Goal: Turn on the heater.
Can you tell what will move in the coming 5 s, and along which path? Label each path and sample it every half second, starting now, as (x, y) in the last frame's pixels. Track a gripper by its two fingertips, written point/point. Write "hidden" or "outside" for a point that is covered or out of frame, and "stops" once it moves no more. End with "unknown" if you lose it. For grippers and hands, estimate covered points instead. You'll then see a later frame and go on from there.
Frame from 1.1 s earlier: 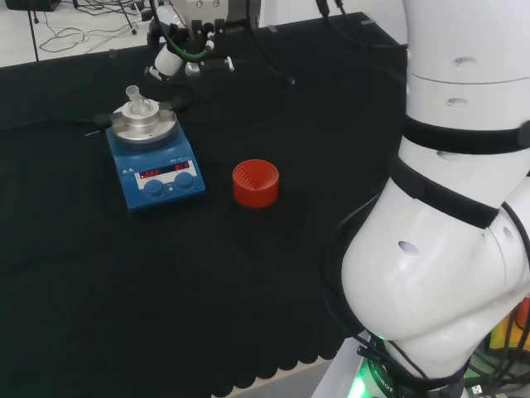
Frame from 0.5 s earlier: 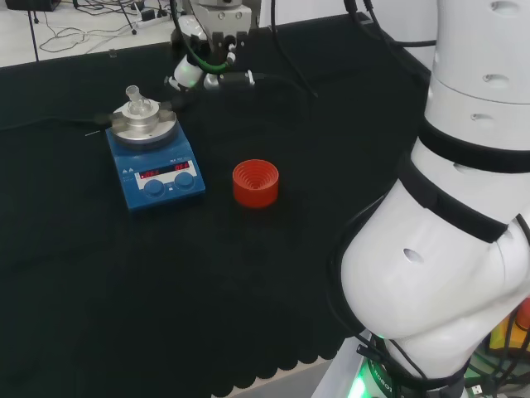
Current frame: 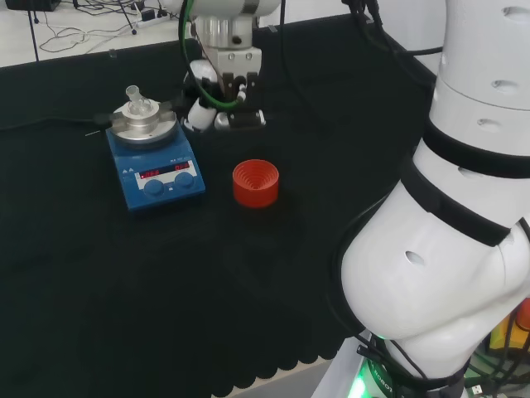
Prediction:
robot gripper: (190, 129)/(179, 106) (192, 163)/(182, 138) (185, 182)/(171, 155) (182, 191)/(163, 165) (177, 195)/(156, 170) (175, 199)/(153, 175) (174, 200)/(152, 177) (174, 202)/(154, 180) (177, 204)/(156, 183) (176, 205)/(155, 184) (173, 206)/(152, 185)

